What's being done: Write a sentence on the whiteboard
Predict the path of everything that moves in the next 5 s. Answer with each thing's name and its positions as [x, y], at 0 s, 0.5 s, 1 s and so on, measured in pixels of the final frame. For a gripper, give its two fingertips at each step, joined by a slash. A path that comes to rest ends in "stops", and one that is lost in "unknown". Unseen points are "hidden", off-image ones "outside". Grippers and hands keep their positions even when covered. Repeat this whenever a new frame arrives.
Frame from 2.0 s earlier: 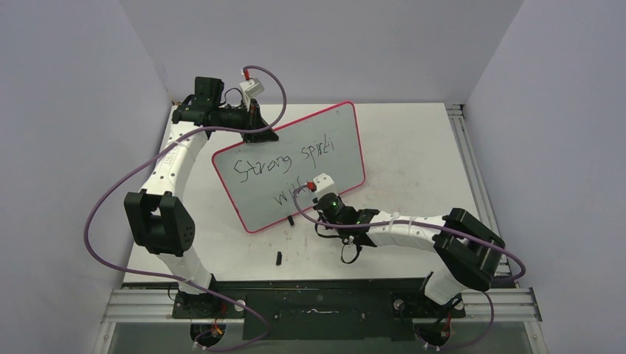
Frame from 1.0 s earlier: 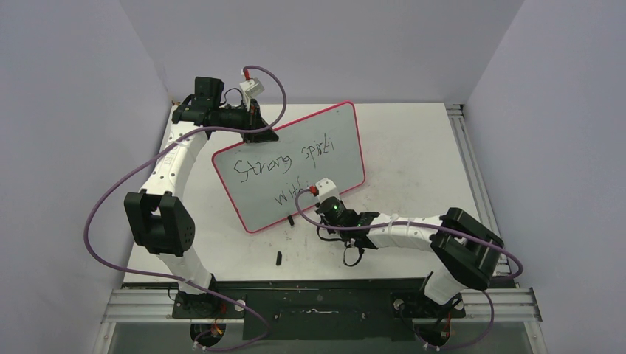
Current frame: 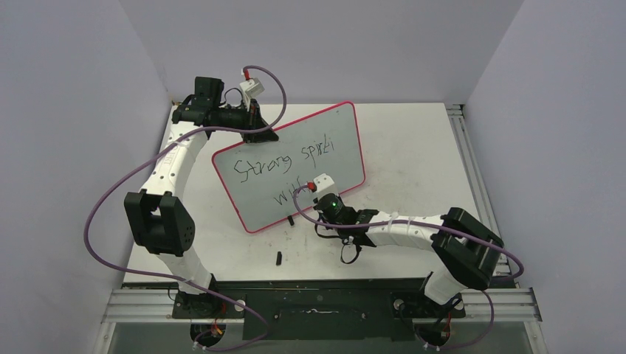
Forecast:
white marker pen: [315, 199] [314, 197] [317, 196] [321, 199] [322, 199] [323, 199] [323, 199] [324, 199] [338, 195] [341, 195] [344, 196]
robot's left gripper: [278, 137]/[279, 138] [278, 137]/[279, 138] [278, 137]/[279, 138] [278, 137]/[279, 138] [278, 137]/[279, 138] [278, 137]/[279, 138] [278, 137]/[279, 138] [278, 137]/[279, 138] [277, 136]/[279, 139] [275, 133]/[281, 140] [267, 131]/[275, 139]
robot's right gripper: [325, 212]/[328, 210] [324, 208]/[328, 206] [326, 207]/[330, 205] [330, 215]/[334, 213] [331, 211]/[334, 209] [333, 211]/[336, 210] [333, 212]/[337, 210] [334, 212]/[337, 210] [345, 195]/[349, 194] [351, 195]/[355, 194] [351, 198]/[355, 196]

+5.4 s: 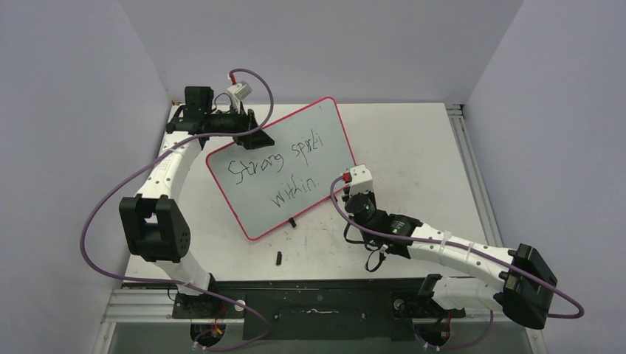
white marker pen: [346, 197] [346, 198] [345, 199] [344, 200] [344, 200] [343, 200] [334, 216] [337, 253] [337, 262] [336, 259] [335, 256]
robot's left gripper: [266, 134]/[274, 141] [264, 134]/[275, 142] [262, 136]/[274, 143] [256, 132]/[271, 140] [241, 124]/[260, 131] [221, 108]/[249, 119] [279, 182]/[298, 207] [312, 237]/[317, 275] [317, 257]/[318, 285] [322, 269]/[322, 279] [320, 268]/[320, 271]
robot's right gripper: [352, 198]/[356, 197] [352, 200]/[356, 199] [350, 202]/[354, 200] [350, 202]/[354, 200] [350, 202]/[354, 201] [348, 205]/[352, 203] [335, 228]/[338, 226] [337, 262]/[339, 259] [334, 281]/[336, 279] [331, 286]/[333, 284] [328, 272]/[339, 262]

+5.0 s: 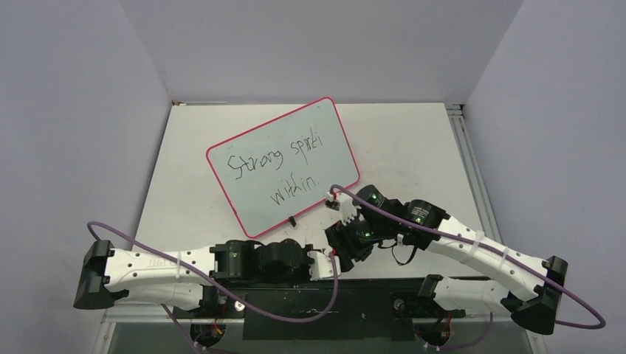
white marker pen: [335, 256] hidden hidden hidden hidden hidden hidden [335, 247] [343, 233] [352, 217] [358, 206]
robot's left gripper: [319, 267]/[320, 270] [320, 269]/[321, 273] [320, 269]/[321, 273] [320, 269]/[320, 273] [320, 269]/[320, 273] [320, 269]/[320, 273] [320, 270]/[320, 274] [309, 238]/[321, 268] [276, 246]/[301, 260] [263, 255]/[287, 261] [267, 259]/[285, 263]
robot's right gripper: [328, 272]/[340, 261] [324, 266]/[332, 260] [323, 267]/[330, 262] [324, 269]/[329, 266] [324, 267]/[328, 265] [324, 268]/[328, 265] [324, 268]/[327, 267] [334, 248]/[337, 246] [352, 217]/[356, 215] [358, 208]/[362, 207] [359, 208]/[363, 207]

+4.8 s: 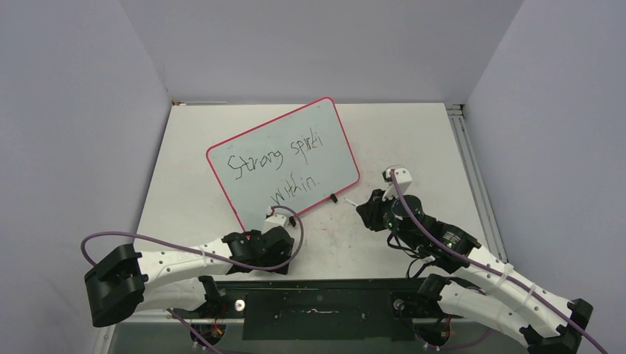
white marker pen: [358, 206] [358, 207] [359, 209] [355, 209] [346, 209] [344, 218] [339, 228] [339, 235] [339, 242] [334, 248] [333, 250]
black marker cap: hidden hidden hidden hidden hidden [283, 219] [300, 241] [303, 248] [306, 255] stops
robot's left gripper: [264, 259]/[286, 265] [272, 257]/[283, 260] [280, 258]/[283, 259] [278, 253]/[282, 254] [277, 217]/[281, 218] [282, 216]/[284, 219] [299, 239]/[300, 243] [305, 250]/[306, 254] [307, 255]/[308, 259] stops
robot's right gripper: [359, 207]/[363, 207] [359, 209]/[363, 208] [360, 210]/[364, 209] [362, 209]/[366, 208] [347, 206]/[350, 204] [347, 217]/[350, 216] [346, 226]/[347, 224] [347, 235]/[348, 233] [346, 239]/[347, 238] [339, 246]/[340, 244] [338, 246]/[339, 244]

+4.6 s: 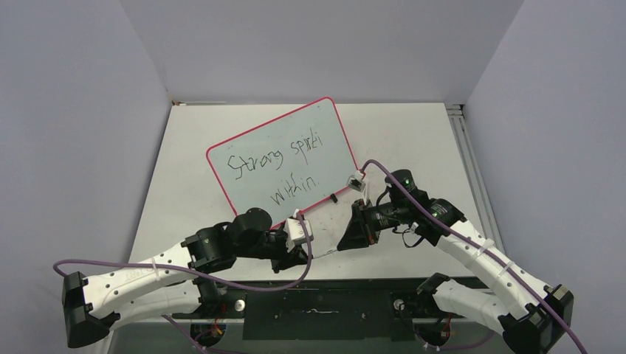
robot's right gripper: [338, 247]/[339, 245] [338, 246]/[339, 244] [340, 246]/[341, 245] [340, 246]/[341, 245] [340, 246]/[341, 244] [340, 248]/[341, 246] [339, 248]/[340, 247] [338, 248]/[339, 246] [337, 251]/[338, 249] [331, 254]/[332, 253] [327, 257]/[328, 256]

